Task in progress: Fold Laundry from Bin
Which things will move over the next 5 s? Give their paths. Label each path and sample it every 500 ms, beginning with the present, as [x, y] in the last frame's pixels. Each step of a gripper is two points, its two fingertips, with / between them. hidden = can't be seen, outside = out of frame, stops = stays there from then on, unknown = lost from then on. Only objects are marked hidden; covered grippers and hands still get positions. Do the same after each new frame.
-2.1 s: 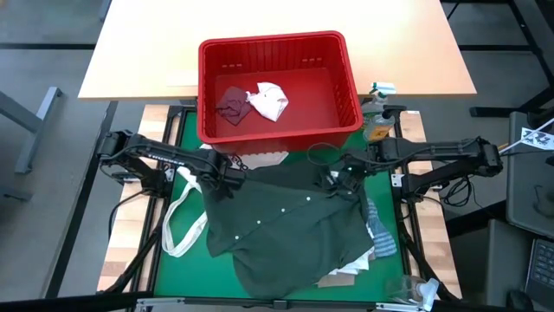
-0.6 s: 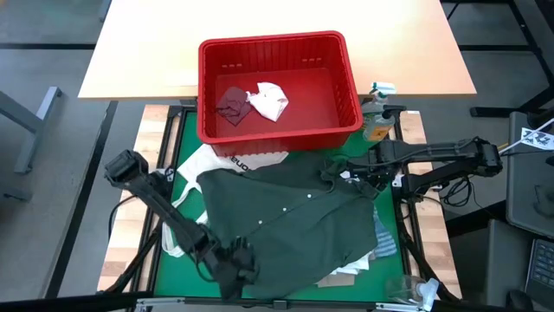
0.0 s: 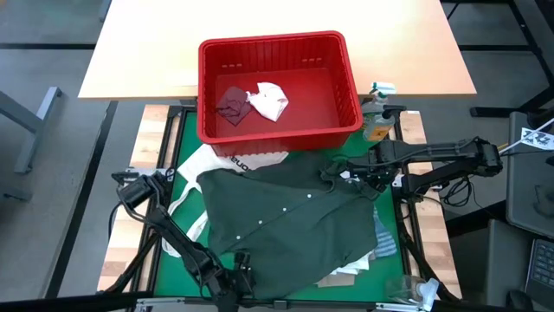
robot's left gripper: [255, 284]/[253, 294] [252, 289]/[252, 290] [242, 284]/[242, 284] [238, 279]/[238, 279] [239, 277]/[239, 277] [242, 273]/[242, 273] [242, 273]/[242, 273] [245, 270]/[245, 270] [245, 270]/[245, 270] [243, 277]/[243, 277] [238, 289]/[238, 289]
robot's right gripper: [379, 185]/[384, 179] [375, 196]/[378, 188] [369, 228]/[369, 220] [369, 247]/[367, 238] [372, 256]/[369, 246] [373, 260]/[370, 250] [372, 260]/[368, 246] [375, 252]/[369, 234] [372, 252]/[367, 235] [378, 243]/[378, 242] [382, 232]/[382, 231]

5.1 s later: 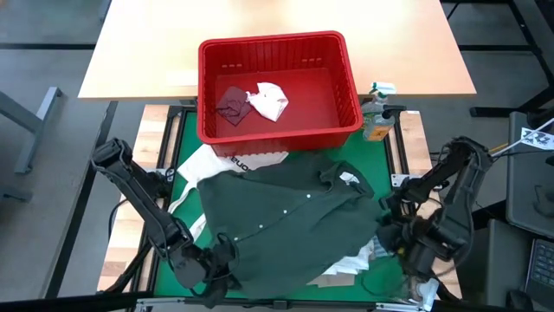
dark green buttoned shirt: [287, 222] [279, 221] [282, 223] [285, 225] [279, 216] [278, 211] [279, 211] [279, 211] [277, 210] stops
robot's left gripper: [240, 288]/[240, 288] [225, 303]/[225, 303] [226, 305]/[226, 305] [227, 302]/[227, 302] [219, 267]/[219, 267] [215, 241]/[215, 241] [215, 240]/[215, 240] [210, 236]/[216, 240] [233, 248]/[238, 254] [247, 248]/[251, 255] [249, 248]/[253, 255]
robot's right gripper: [377, 223]/[377, 222] [375, 216]/[375, 216] [407, 259]/[407, 259] [398, 238]/[397, 238] [366, 197]/[366, 196] [359, 166]/[359, 165] [358, 165]/[358, 164] [358, 166]/[358, 157] [364, 187]/[365, 176] [378, 211]/[375, 200] [373, 207]/[372, 196]

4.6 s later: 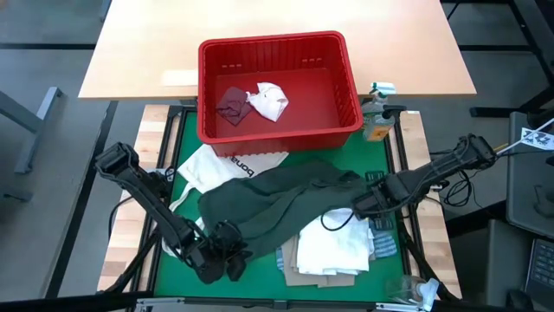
dark green buttoned shirt: [275, 209] [275, 209] [275, 208] [274, 207] [274, 203] [277, 196] [279, 189] [279, 197] [284, 212] [285, 219] [284, 220]
robot's left gripper: [248, 246]/[252, 254] [249, 249]/[253, 257] [246, 258]/[249, 267] [245, 261]/[246, 262] [225, 247]/[225, 247] [209, 230]/[209, 230] [204, 206]/[204, 206] [195, 225]/[195, 225] [196, 260]/[196, 260] [204, 268]/[204, 269] [203, 265]/[206, 271]
robot's right gripper: [373, 210]/[371, 198] [373, 205]/[372, 196] [374, 201]/[373, 200] [373, 199]/[373, 199] [364, 180]/[364, 180] [368, 174]/[368, 173] [367, 161]/[367, 161] [376, 189]/[376, 189] [388, 221]/[388, 220] [387, 237]/[387, 236] [387, 240]/[386, 234]

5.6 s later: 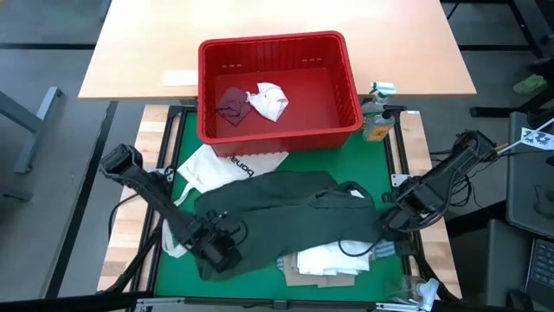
robot's left gripper: [230, 237]/[234, 244] [239, 215]/[241, 220] [231, 182]/[233, 187] [231, 182]/[233, 188] [241, 183]/[244, 188] [254, 176]/[257, 180] [260, 180]/[262, 184] [277, 187]/[277, 187] [287, 198]/[287, 198] [285, 220]/[285, 220] [287, 236]/[287, 237]
robot's right gripper: [392, 239]/[390, 230] [361, 201]/[360, 191] [344, 176]/[342, 167] [347, 171]/[348, 163] [329, 169]/[331, 162] [329, 176]/[330, 169] [329, 176]/[330, 169] [327, 176]/[328, 169] [319, 171]/[318, 164] [311, 182]/[308, 174] [311, 196]/[308, 187]

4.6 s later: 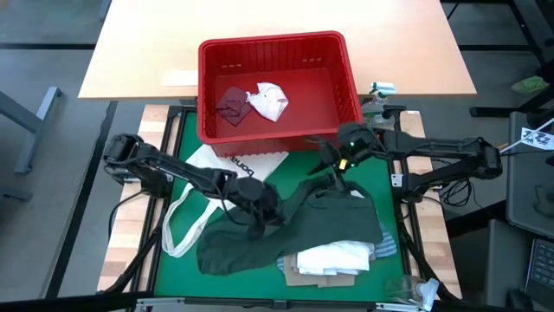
robot's left gripper: [284, 225]/[284, 225] [287, 237]/[287, 237] [290, 244]/[290, 245] [294, 240]/[292, 248] [285, 248]/[282, 255] [279, 236]/[277, 242] [264, 242]/[263, 247] [247, 211]/[248, 217] [244, 210]/[243, 215] [243, 209]/[243, 215] [241, 214]/[241, 214]
robot's right gripper: [310, 184]/[308, 176] [312, 199]/[308, 190] [314, 212]/[310, 203] [315, 211]/[311, 202] [312, 214]/[308, 205] [321, 226]/[318, 219] stops

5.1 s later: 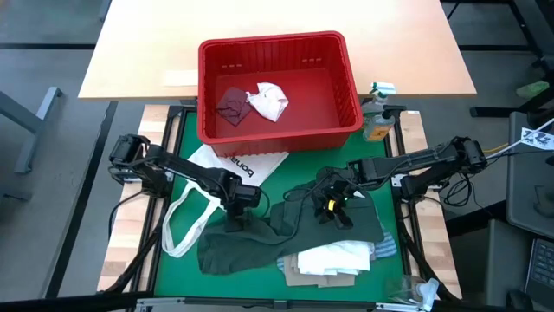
robot's left gripper: [240, 213]/[240, 214] [237, 222]/[237, 222] [226, 252]/[226, 252] [228, 269]/[228, 269] [222, 271]/[222, 271] [224, 268]/[225, 272] [219, 275]/[219, 284] [264, 237]/[267, 243] [286, 200]/[290, 202] [285, 200]/[290, 201] [296, 202]/[300, 202]
robot's right gripper: [320, 225]/[316, 218] [321, 226]/[317, 219] [321, 226]/[317, 219] [322, 231]/[318, 224] [296, 218]/[292, 209] [293, 219]/[290, 210] [312, 210]/[309, 201] [327, 201]/[324, 191] [335, 202]/[332, 193] stops

